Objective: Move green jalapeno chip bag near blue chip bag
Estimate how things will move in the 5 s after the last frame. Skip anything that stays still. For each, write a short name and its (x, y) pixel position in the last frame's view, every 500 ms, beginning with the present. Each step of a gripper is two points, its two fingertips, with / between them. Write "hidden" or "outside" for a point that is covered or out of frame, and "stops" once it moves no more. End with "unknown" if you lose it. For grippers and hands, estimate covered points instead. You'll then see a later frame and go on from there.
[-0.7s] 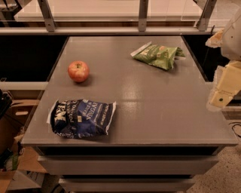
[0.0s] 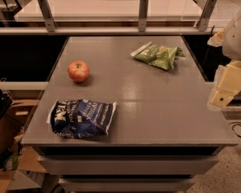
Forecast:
robot gripper: (214, 109)/(209, 43) (206, 97)/(200, 37) (198, 86)/(191, 31) (186, 74)/(181, 26) (174, 67)/(175, 23) (171, 65)/(174, 24) (165, 64)/(170, 27) (157, 63)/(165, 32) (155, 64)/(162, 42) (156, 64)/(159, 54) (154, 59)/(156, 52)

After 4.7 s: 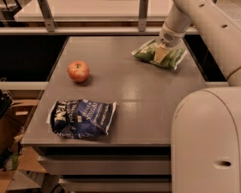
green jalapeno chip bag: (159, 55) (153, 51) (148, 46) (139, 41) (134, 39) (133, 47) (127, 57) (120, 69) (112, 81) (109, 85) (107, 89)
robot gripper: (156, 64)/(159, 56) (152, 57)/(154, 50) (148, 51)/(150, 44) (141, 44)/(143, 38) (136, 41)/(138, 35) (135, 50)/(137, 43) (130, 60)/(132, 53) (124, 72)/(126, 64) (117, 84)/(119, 75) (114, 87)/(116, 78) (111, 93)/(115, 74)

